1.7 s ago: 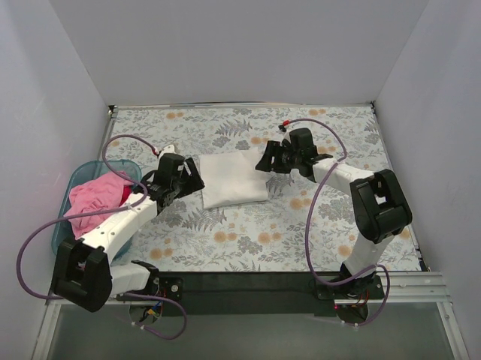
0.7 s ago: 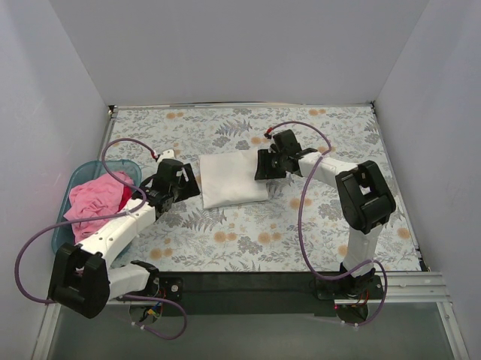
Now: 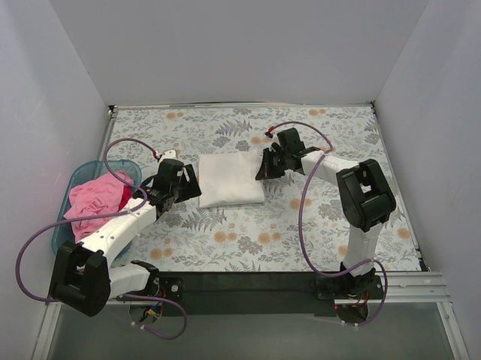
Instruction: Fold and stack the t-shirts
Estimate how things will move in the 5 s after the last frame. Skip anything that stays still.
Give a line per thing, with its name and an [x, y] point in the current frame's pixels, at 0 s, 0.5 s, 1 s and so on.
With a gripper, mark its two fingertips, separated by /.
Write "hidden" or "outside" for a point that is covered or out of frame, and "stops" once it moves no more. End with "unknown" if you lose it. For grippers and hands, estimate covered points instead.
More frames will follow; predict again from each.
robot's left gripper: [180, 194]/[199, 188] [181, 195]/[200, 190] [182, 196]/[201, 190] [183, 196]/[201, 191] [183, 197]/[202, 192] [184, 198]/[203, 193] [186, 193]/[204, 188] [194, 186]/[208, 181] [195, 199]/[207, 193] [220, 190]/[229, 186] [222, 201]/[228, 198]
robot's right gripper: [257, 178]/[258, 178] [257, 177]/[262, 177] [257, 176]/[267, 175] [256, 180]/[263, 180] [255, 183]/[257, 183] [252, 184]/[253, 184] [251, 178]/[258, 178] [248, 170]/[253, 170] [254, 179]/[258, 180] [243, 186]/[247, 186] [255, 196]/[258, 197]

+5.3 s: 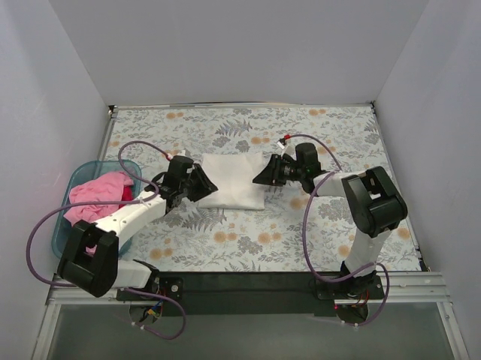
folded white t-shirt: [233, 181] [233, 181] [233, 181] [232, 180] [310, 161] [328, 156] [328, 155] [328, 155] [336, 137] [344, 122] [346, 119]
robot's left gripper: [209, 192]/[217, 188] [190, 197]/[200, 191] [164, 186]/[180, 179] [163, 186]/[180, 180] [164, 186]/[180, 180] [164, 186]/[180, 180] [164, 185]/[180, 179] [164, 185]/[180, 179] [165, 189]/[181, 183] stops
robot's right gripper: [253, 180]/[256, 181] [262, 179]/[266, 180] [263, 180]/[272, 180] [259, 181]/[260, 181] [337, 158]/[340, 158] [342, 159]/[361, 168] [333, 168]/[342, 184] [332, 169]/[336, 180] [337, 160]/[338, 161] [349, 137]/[349, 139] [354, 136]/[362, 152]

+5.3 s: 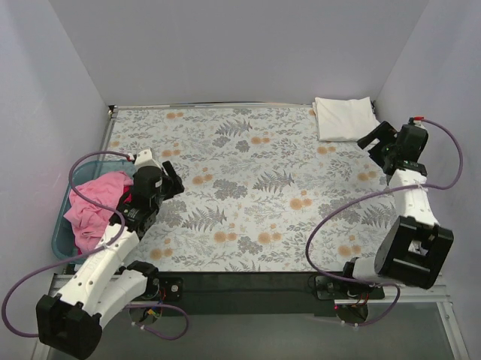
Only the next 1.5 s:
robot's left gripper: [163, 184]/[179, 178] [144, 180]/[165, 170] [127, 190]/[153, 180] [128, 197]/[152, 190]
robot's right gripper: [361, 141]/[376, 156] [353, 159]/[383, 169] [365, 175]/[401, 185] [369, 182]/[406, 190]

